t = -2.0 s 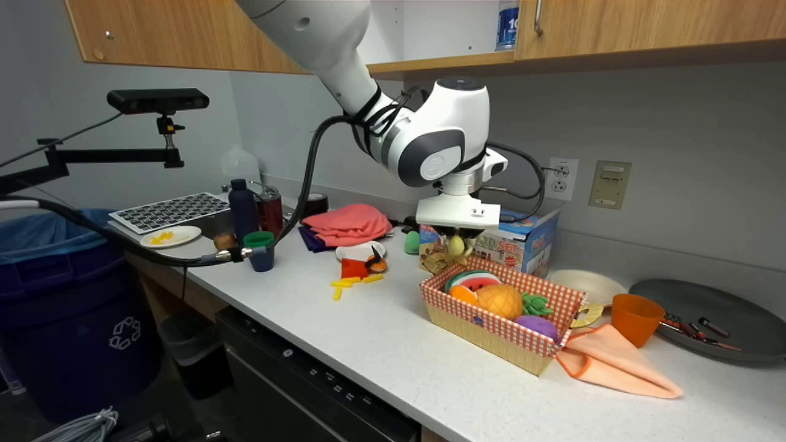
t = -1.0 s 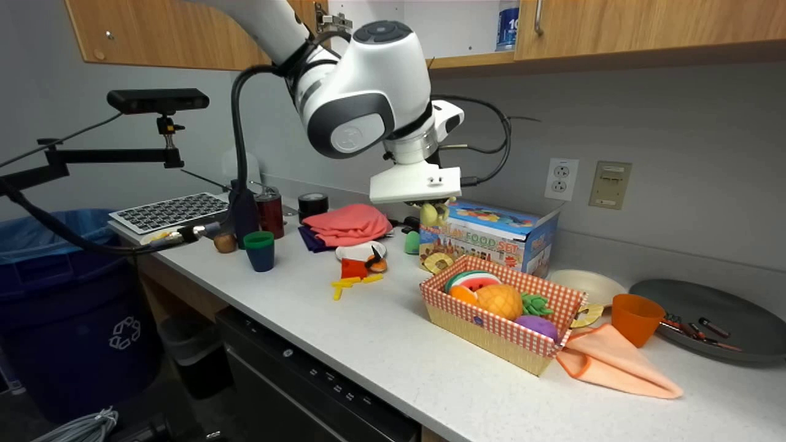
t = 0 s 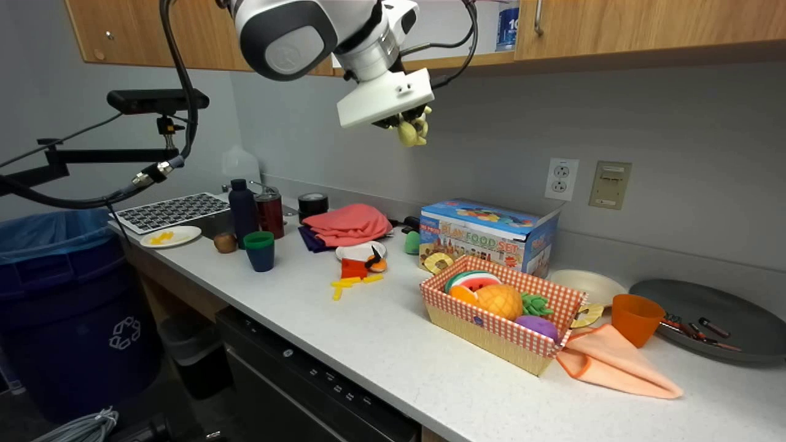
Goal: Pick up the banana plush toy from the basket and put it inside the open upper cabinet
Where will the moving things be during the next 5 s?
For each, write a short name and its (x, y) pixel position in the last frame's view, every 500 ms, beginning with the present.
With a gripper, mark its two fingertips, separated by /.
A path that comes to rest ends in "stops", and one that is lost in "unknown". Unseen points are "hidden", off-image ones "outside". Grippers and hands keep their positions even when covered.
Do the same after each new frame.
yellow banana plush toy: (411, 128) (409, 101) (399, 65) (394, 24) (401, 30) (420, 44) stops
gripper: (410, 131)/(406, 133) (409, 108)/(404, 110) (403, 64)/(399, 66) (399, 22)/(395, 25) (407, 40)/(403, 43) (428, 48)/(423, 52) (431, 45)/(417, 54) (431, 45)/(418, 54) (431, 45)/(418, 54) (432, 34)/(401, 55) (421, 29)/(386, 54)

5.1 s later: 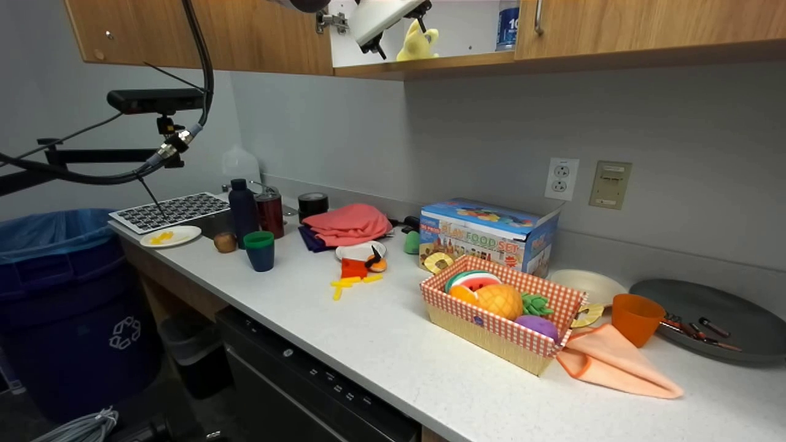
gripper: (421, 29)/(385, 54) (421, 25)/(385, 52) (432, 42)/(392, 67) (426, 51)/(384, 75) (414, 55)/(373, 77) (415, 59)/(374, 80) (428, 69)/(384, 90) (449, 131)/(403, 146) (465, 185)/(420, 195) (476, 206)/(432, 214) (491, 218)/(447, 225)

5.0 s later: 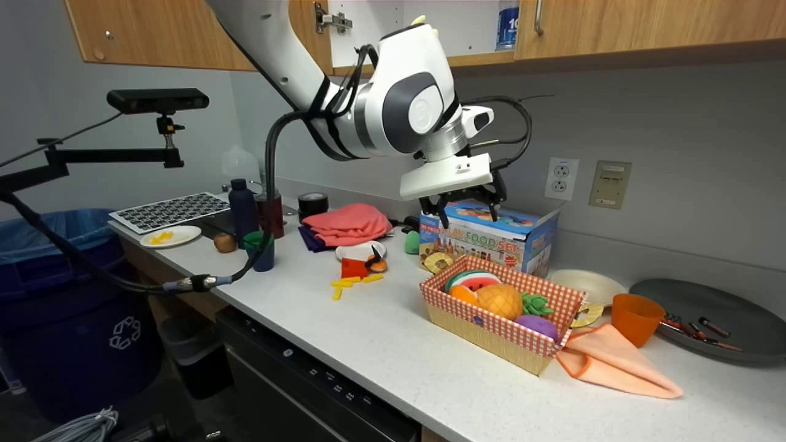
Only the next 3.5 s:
gripper: (491, 218)/(447, 225) (502, 240)/(458, 246) (508, 263)/(463, 267) stops

